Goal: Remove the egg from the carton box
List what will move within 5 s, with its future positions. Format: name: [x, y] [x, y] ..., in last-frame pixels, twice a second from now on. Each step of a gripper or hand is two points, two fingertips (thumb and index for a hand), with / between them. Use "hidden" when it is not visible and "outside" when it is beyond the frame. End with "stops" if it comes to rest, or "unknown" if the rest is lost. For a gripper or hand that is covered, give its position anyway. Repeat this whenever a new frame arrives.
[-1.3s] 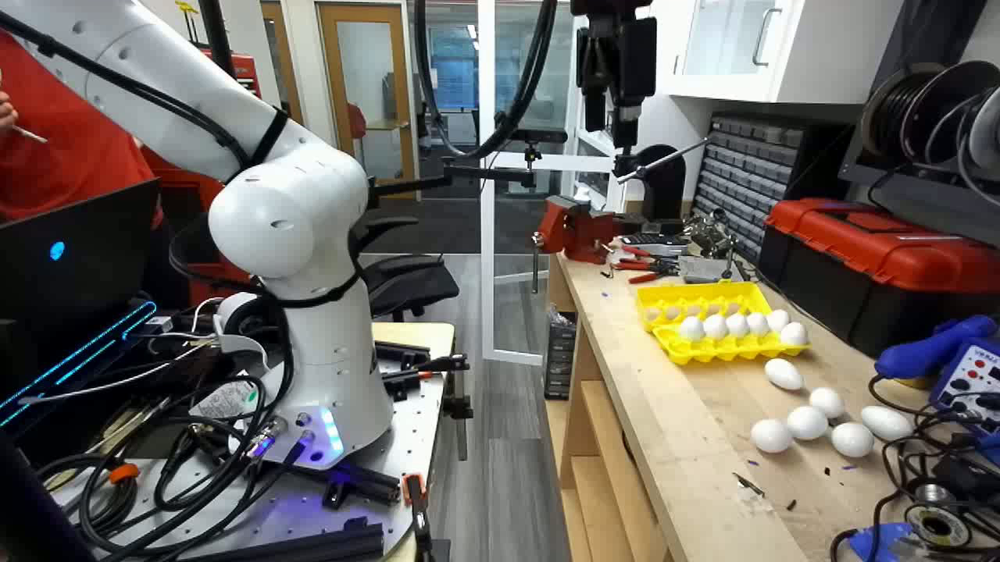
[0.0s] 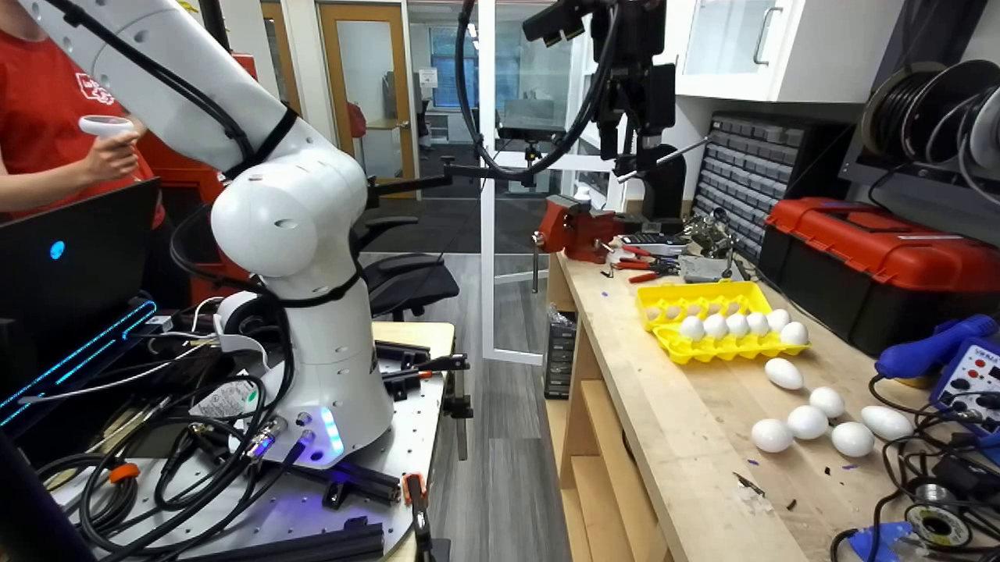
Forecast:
human hand: [122, 130]/[139, 136] [165, 149]/[182, 152] [63, 87]/[84, 90] [50, 88]/[73, 92] [88, 115]/[113, 121] [121, 137]/[145, 142] [138, 153]/[160, 157] [138, 166]/[161, 171] [133, 173]/[157, 178] [128, 178]/[151, 185] [105, 153]/[130, 158]
gripper: [644, 171]/[610, 160] [654, 218]/[622, 206] [658, 232]/[626, 219] [657, 234]/[626, 221] [655, 258]/[627, 244] [666, 278]/[640, 264] [683, 296]/[657, 280] [692, 309]/[666, 291] [704, 324]/[678, 305] [706, 336]/[683, 318] [702, 332]/[690, 322]

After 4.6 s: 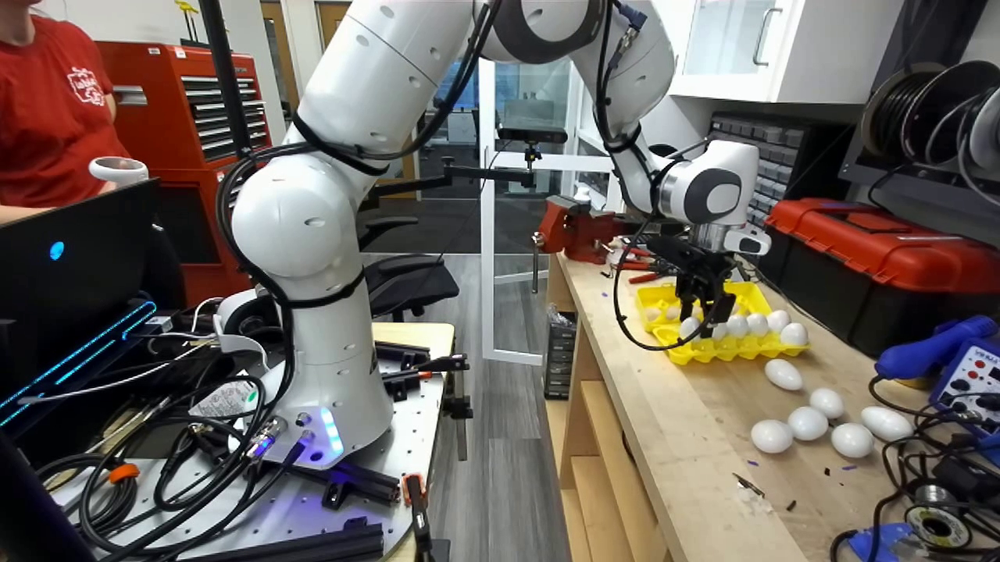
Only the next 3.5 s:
white egg: [691, 329] [693, 325] [701, 313] [722, 306] [745, 334] [736, 366] [748, 372] [760, 376]
human hand: [127, 180]/[150, 186] [99, 146]/[125, 152] [74, 127]/[101, 132] [59, 139]/[87, 144] [56, 173]/[84, 180] [61, 185]/[89, 193] [47, 163]/[77, 170] [32, 139]/[63, 144]
gripper: [705, 336]/[685, 320] [701, 331]/[689, 321] [708, 310]/[695, 301] [737, 299]/[722, 290] [757, 332]/[742, 322] [750, 366]/[735, 355] [753, 376]/[736, 363] [777, 369]/[744, 346]

